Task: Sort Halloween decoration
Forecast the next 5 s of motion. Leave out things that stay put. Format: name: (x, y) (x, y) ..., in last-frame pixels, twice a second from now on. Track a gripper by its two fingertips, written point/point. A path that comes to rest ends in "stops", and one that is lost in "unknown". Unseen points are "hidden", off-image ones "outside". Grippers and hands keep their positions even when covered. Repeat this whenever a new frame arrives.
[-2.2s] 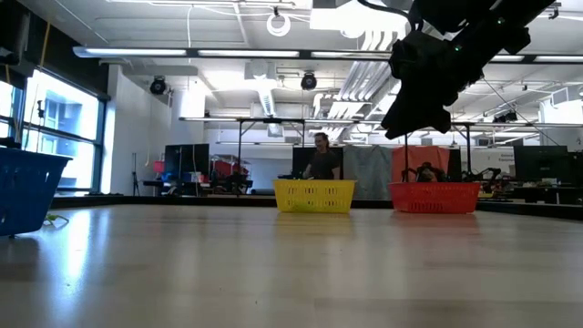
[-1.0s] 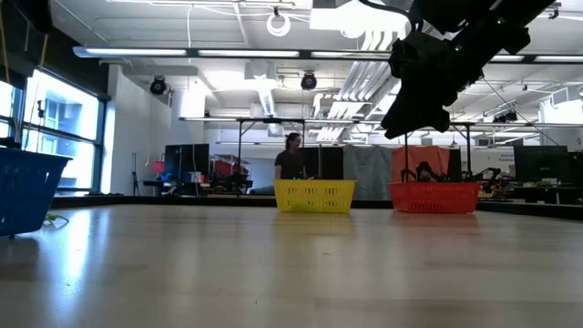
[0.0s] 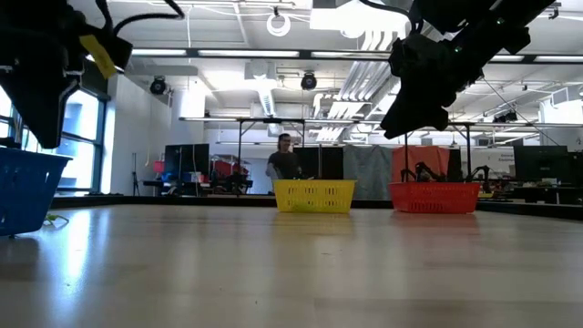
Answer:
small green toy spider: (54, 220) (54, 220) (54, 220) (54, 219) (55, 219) (91, 193) (189, 99) (266, 34) (290, 34) (300, 38) (303, 56)
robot's left gripper: (53, 144)/(50, 145) (46, 181)/(44, 181) (56, 189)/(50, 187) (19, 231)/(8, 236) (28, 232)/(26, 233) (89, 205)/(89, 205) (188, 98)/(188, 98) (275, 18)/(275, 18) (289, 31)/(289, 31) (302, 38)/(302, 38) (302, 39)/(302, 39)
robot's right gripper: (382, 128)/(385, 136) (381, 128)/(385, 136) (381, 128)/(385, 136) (381, 127)/(384, 135) (380, 127)/(384, 135) (380, 126)/(383, 134) (375, 121)/(378, 130) (347, 78)/(350, 90) (312, 13)/(312, 30) (288, 7)/(290, 23) (289, 23)/(291, 36)

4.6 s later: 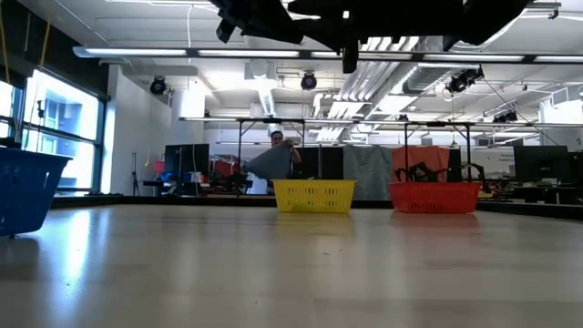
small green toy spider: (302, 39) (303, 61) (304, 82) (312, 111) (321, 142) (330, 173) (324, 199) (322, 206) stops
robot's left gripper: (302, 37)/(302, 37) (302, 40)/(302, 40) (304, 50)/(304, 50) (305, 53)/(305, 53) (298, 29)/(298, 29) outside outside outside outside (174, 7)/(177, 3) (135, 30)/(137, 26)
robot's right gripper: (288, 9)/(290, 25) (289, 26)/(292, 39) (297, 54)/(297, 55) (315, 104)/(315, 104) (327, 131)/(327, 131) (326, 166)/(326, 166) (321, 180)/(321, 180) (317, 176)/(322, 180) (318, 132)/(324, 139) (375, 78)/(377, 89) (418, 99)/(413, 109)

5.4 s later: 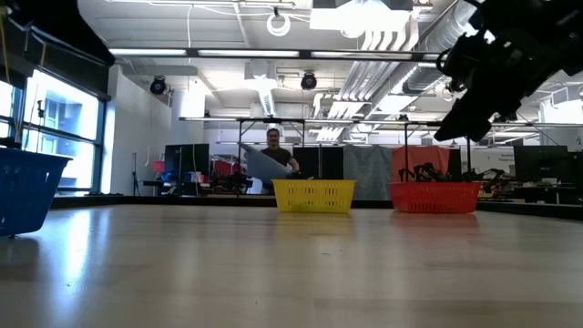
robot's left gripper: (114, 60)/(115, 57) (96, 81)/(94, 77) (96, 78)/(93, 72) (97, 76)/(94, 70) (97, 74)/(94, 68) (98, 69)/(94, 63) (101, 50)/(93, 44) outside outside outside outside
robot's right gripper: (441, 126)/(436, 138) (451, 121)/(444, 134) (448, 100)/(440, 113) (441, 49)/(433, 66) (445, 59)/(437, 76) (459, 61)/(450, 78) (458, 67)/(450, 84) (458, 74)/(451, 90) stops

